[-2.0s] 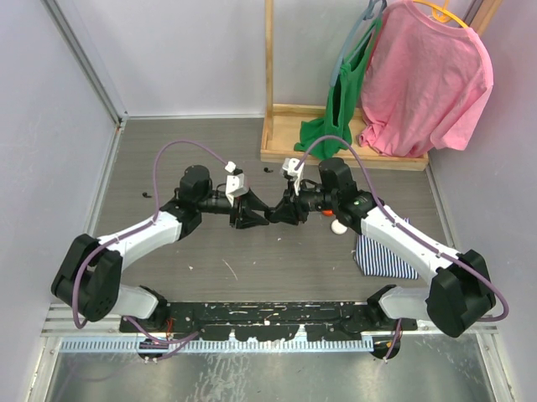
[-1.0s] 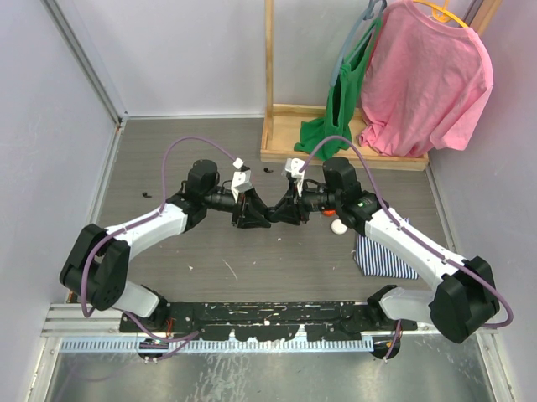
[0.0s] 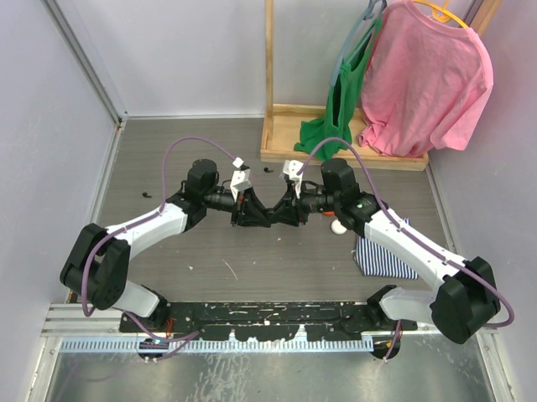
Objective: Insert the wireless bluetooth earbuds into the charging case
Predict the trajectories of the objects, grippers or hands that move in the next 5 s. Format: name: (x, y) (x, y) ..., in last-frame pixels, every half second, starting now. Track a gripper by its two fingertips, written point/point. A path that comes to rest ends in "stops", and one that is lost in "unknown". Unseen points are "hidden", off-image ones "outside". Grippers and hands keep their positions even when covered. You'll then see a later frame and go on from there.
black charging case: (272, 215) (273, 214) (273, 212) (273, 211) (273, 210) (273, 197) (273, 185) (274, 186) (275, 189) stops
robot's left gripper: (272, 219)/(271, 224) (272, 218)/(271, 223) (272, 216)/(271, 220) (271, 216)/(271, 221) (271, 217)/(271, 222) (271, 202)/(272, 207) (274, 188)/(274, 194) (276, 191)/(276, 197) (276, 194)/(276, 200) stops
robot's right gripper: (270, 218)/(272, 212) (273, 214)/(276, 204) (274, 211)/(278, 202) (276, 205)/(281, 196) (279, 202)/(285, 193) (282, 206)/(292, 192) (281, 208)/(292, 192) (276, 203)/(285, 187) (276, 205)/(282, 189) (274, 202)/(277, 192) (274, 202)/(276, 192)

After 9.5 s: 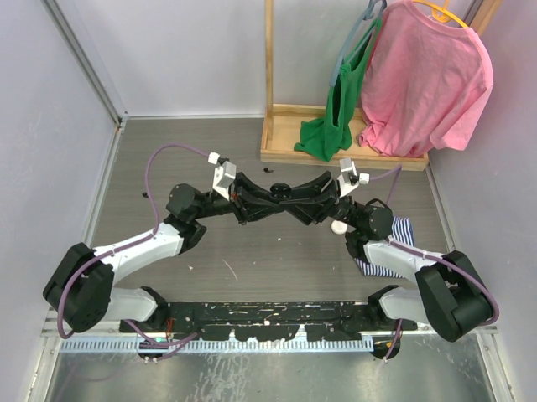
black charging case: (280, 193) (281, 193) (282, 194) (280, 200) (285, 209) (283, 212) (284, 210) stops
black earbud: (147, 195) (147, 195) (147, 195) (147, 195) (147, 195) hidden hidden (147, 195) (147, 195) (162, 198) (191, 204)
robot's left gripper: (283, 201)/(284, 206) (284, 200)/(284, 206) (274, 198)/(277, 214) (246, 192)/(262, 210) (200, 188)/(228, 192) (154, 199)/(181, 189) (129, 205)/(148, 189) (136, 198)/(146, 187) (140, 194)/(146, 188) (145, 194)/(146, 192) (169, 198)/(171, 197)
robot's right gripper: (280, 202)/(280, 191) (280, 201)/(280, 192) (283, 198)/(284, 193) (283, 206)/(283, 200) (287, 216)/(289, 209) (284, 217)/(286, 211) (284, 217)/(286, 211) stops

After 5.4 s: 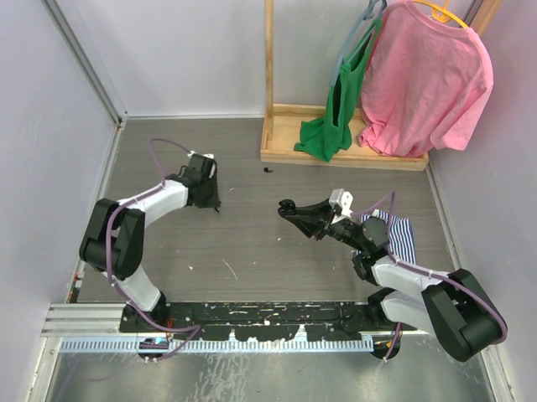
black earbud: (216, 209) (231, 227) (232, 230) (230, 230) (226, 229) (219, 229) (213, 229) stops
robot's left gripper: (214, 205)/(216, 204) (230, 221)/(234, 222) (226, 227)/(237, 228) (224, 227)/(232, 226) (227, 225)/(231, 225) (219, 221)/(223, 221) (212, 225)/(217, 227) (217, 226)/(225, 229) (207, 229)/(217, 228) stops

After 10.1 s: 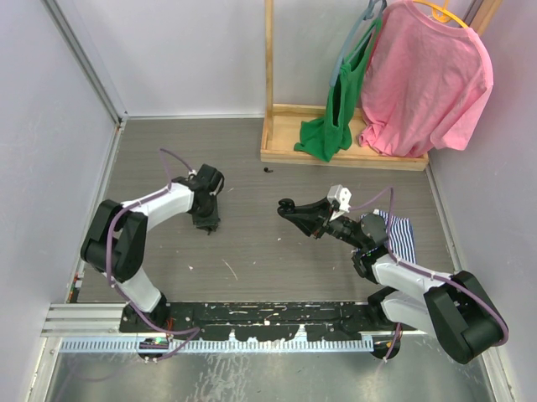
black charging case: (286, 207) (279, 211) (275, 210) (277, 202) (278, 200) (280, 201) (281, 201) (281, 200) (282, 200) stops
robot's left gripper: (210, 229)/(214, 229) (222, 218)/(226, 217) (230, 203)/(234, 202) (244, 195)/(248, 194) (263, 194)/(266, 193) (272, 196)/(275, 195) (272, 198)/(275, 196) (273, 196)/(277, 195) (275, 198)/(279, 196) (271, 200)/(281, 194) (257, 203)/(276, 199)
robot's right gripper: (286, 214)/(289, 208) (279, 219)/(281, 213) (274, 218)/(277, 211) (277, 209)/(280, 203) (277, 207)/(281, 200) (277, 208)/(281, 202) (279, 207)/(283, 201) (279, 207)/(283, 201) (280, 207)/(284, 201) stops

